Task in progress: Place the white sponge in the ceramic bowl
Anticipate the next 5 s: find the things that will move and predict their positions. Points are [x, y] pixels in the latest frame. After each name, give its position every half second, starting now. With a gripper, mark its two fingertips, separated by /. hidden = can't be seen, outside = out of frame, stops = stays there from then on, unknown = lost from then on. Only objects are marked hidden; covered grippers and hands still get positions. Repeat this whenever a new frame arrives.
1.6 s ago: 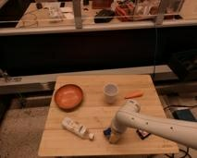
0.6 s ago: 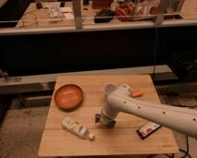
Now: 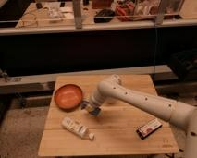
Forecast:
blue and white sponge: [91, 108] [84, 103] [76, 97] [69, 91] [66, 98] stops
robot's right gripper: [88, 110]/[87, 111] [77, 99]/[76, 100] [71, 91]/[68, 100] [69, 86]/[62, 103] [72, 85]/[64, 102] [75, 85]/[64, 102] stops

